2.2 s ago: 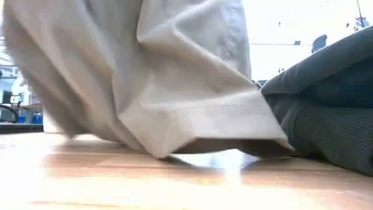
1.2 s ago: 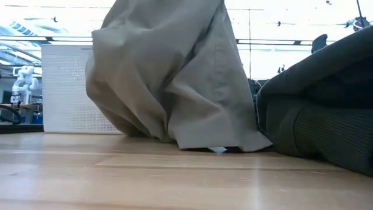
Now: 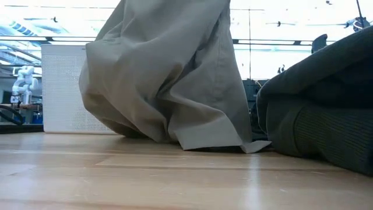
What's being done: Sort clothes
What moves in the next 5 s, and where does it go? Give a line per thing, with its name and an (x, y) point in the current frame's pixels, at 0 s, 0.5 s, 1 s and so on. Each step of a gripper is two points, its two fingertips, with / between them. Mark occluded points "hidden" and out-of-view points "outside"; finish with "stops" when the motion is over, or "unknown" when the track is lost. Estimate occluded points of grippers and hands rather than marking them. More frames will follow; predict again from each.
khaki shorts: (167, 64) (168, 64) (168, 64) (169, 64) (156, 63) (143, 62) (134, 72) (129, 88) (135, 107) (141, 112) (142, 113)
left gripper: outside outside outside outside outside outside outside outside (85, 47)/(92, 46) (93, 77)/(100, 76) (90, 67)/(99, 65)
right gripper: outside outside outside outside outside outside outside outside (168, 74)/(174, 77) (178, 97)/(183, 100) (184, 107)/(189, 110)

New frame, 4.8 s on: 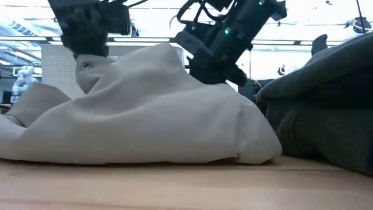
khaki shorts: (143, 114) (140, 112) (139, 114) (139, 115) (139, 115) (139, 114) (140, 114) (156, 95) (166, 66) (166, 40) (171, 28)
left gripper: (89, 80)/(96, 79) (92, 47)/(103, 44) (87, 13)/(121, 12) outside outside outside outside outside outside outside outside
right gripper: (184, 105)/(189, 108) (184, 109)/(189, 112) (181, 107)/(186, 110) (174, 113)/(181, 117) (174, 109)/(180, 112) (177, 98)/(183, 102) (180, 88)/(185, 91) outside outside outside outside

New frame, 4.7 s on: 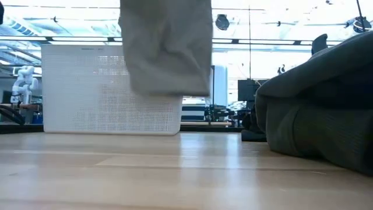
khaki shorts: (167, 29) (174, 28) (182, 26) (186, 26) (203, 57) (187, 70) (155, 75) (164, 77) (167, 77) (168, 78) (168, 85)
left gripper: outside outside outside outside outside outside (79, 22)/(74, 26) (95, 27)/(90, 30) (109, 45)/(91, 52) (119, 60)/(95, 69) (120, 58)/(107, 64)
right gripper: outside outside outside outside outside outside outside (132, 7)/(139, 12) (133, 9)/(141, 15) (134, 10)/(142, 15) (137, 7)/(158, 19)

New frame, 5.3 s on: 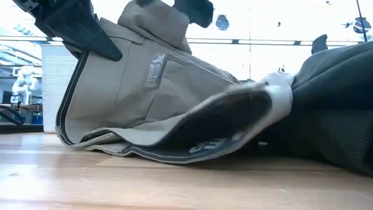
khaki shorts: (166, 96) (166, 94) (169, 96) (166, 82) (152, 71) (137, 61) (133, 65) (129, 69) (128, 70) (130, 73) (142, 73)
left gripper: (121, 58)/(108, 64) (124, 62)/(111, 68) (124, 65)/(111, 71) (128, 37)/(115, 45) outside outside outside outside outside outside outside
right gripper: (140, 5)/(181, 25) (232, 20)/(274, 0) (229, 119)/(294, 157) (210, 65)/(221, 76) outside outside outside outside outside outside outside

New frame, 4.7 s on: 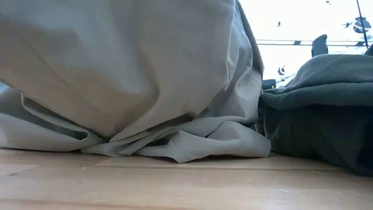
khaki shorts: (131, 75) (149, 72) (167, 69) (181, 62) (188, 53) (188, 57) (194, 61) (196, 63) (196, 64) (198, 66) (199, 67)

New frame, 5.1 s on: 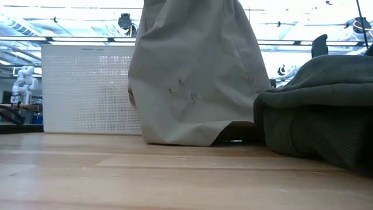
khaki shorts: (199, 67) (200, 68) (201, 69) (202, 69) (202, 69) (202, 69) (202, 69) (199, 68) (157, 38) (105, 64) (107, 90)

